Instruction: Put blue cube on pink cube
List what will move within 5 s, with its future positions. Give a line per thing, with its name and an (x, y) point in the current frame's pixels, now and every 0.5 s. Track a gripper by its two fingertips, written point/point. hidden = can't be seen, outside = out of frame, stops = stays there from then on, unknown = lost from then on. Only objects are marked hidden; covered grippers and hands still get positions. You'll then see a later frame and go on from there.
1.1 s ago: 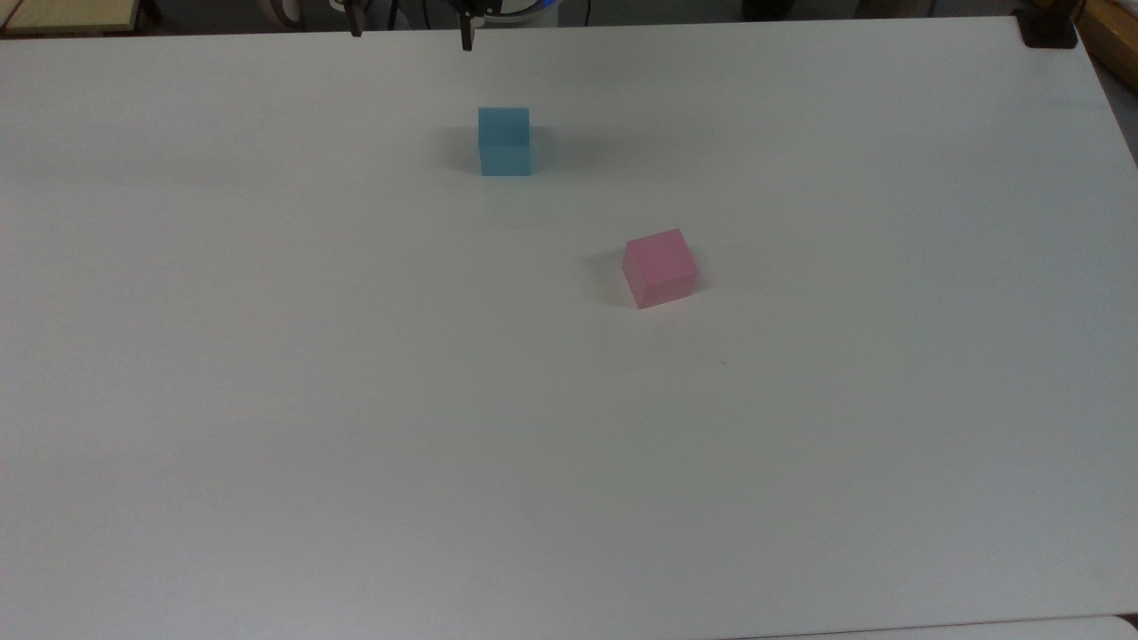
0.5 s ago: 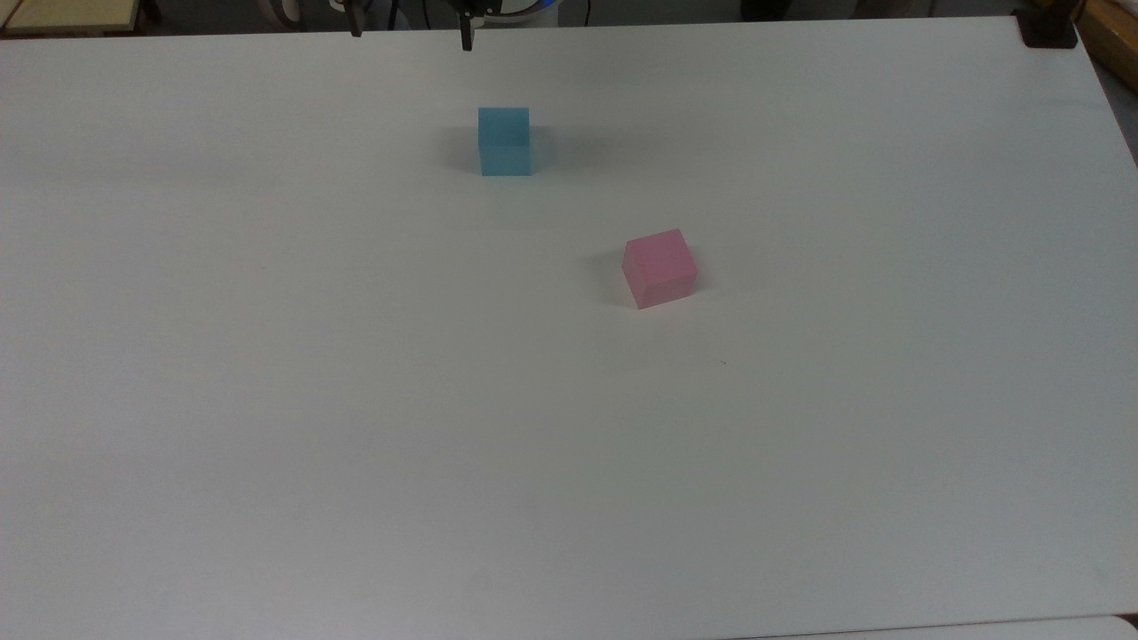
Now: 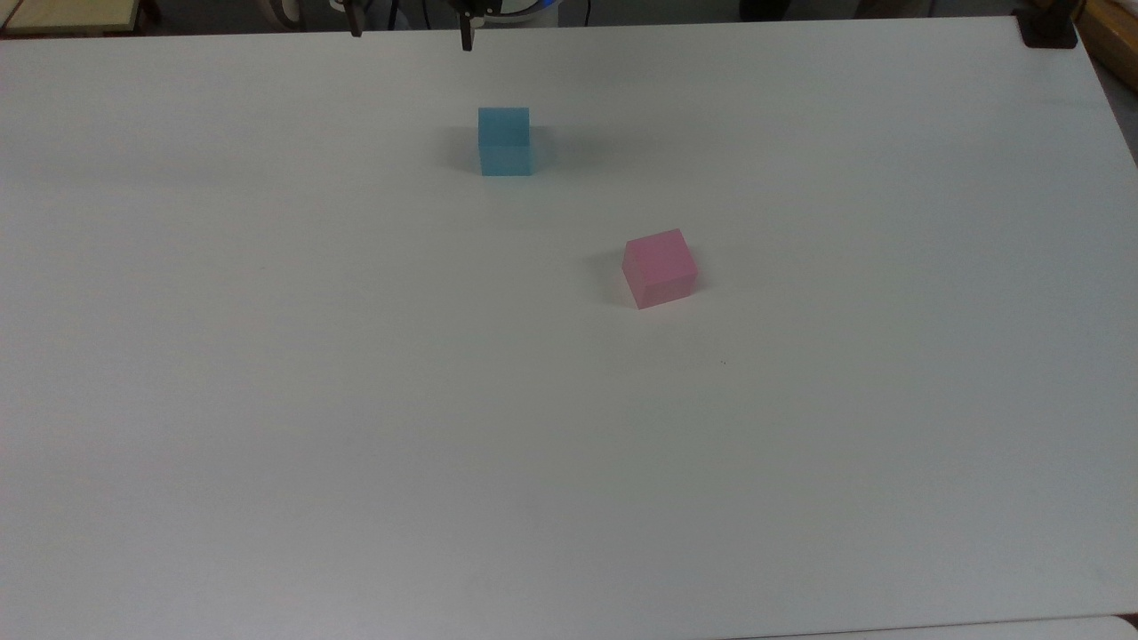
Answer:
blue cube: (505, 140) (505, 140) (505, 140) (505, 140) (505, 140) (505, 140) (505, 140) (505, 141) (508, 143) (509, 122) (534, 65)
gripper: (365, 28)/(465, 40) (365, 27)/(465, 41) outside outside (461, 21)/(541, 23) (468, 92)/(542, 94) (473, 127)/(543, 128) (476, 138)/(540, 139) (485, 144)/(531, 145) (483, 123)/(532, 124) (498, 49)/(556, 48)

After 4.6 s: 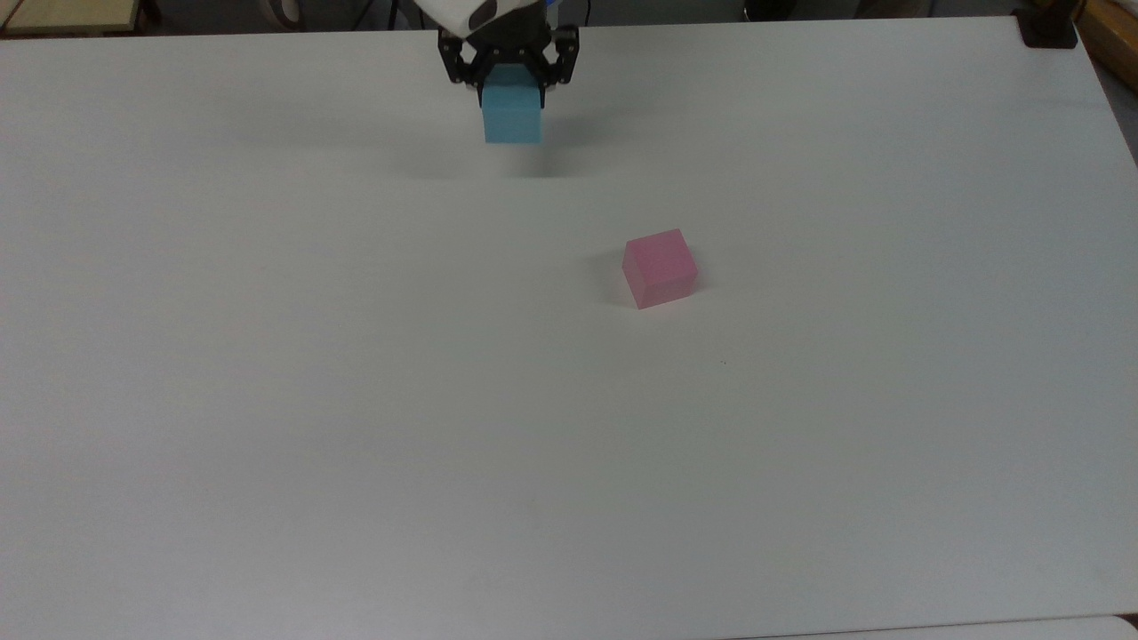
blue cube: (512, 103) (542, 50) (593, 112) (641, 180) (672, 233) (671, 247) stops
gripper: (486, 103)/(538, 103) (509, 45)/(568, 43) (552, 104)/(613, 102) (615, 188)/(672, 184) (643, 226)/(697, 220) (641, 251)/(691, 238) (638, 251)/(686, 236) (630, 249)/(695, 230) (630, 233)/(705, 211) (577, 142)/(668, 132) (375, 45)/(476, 57)

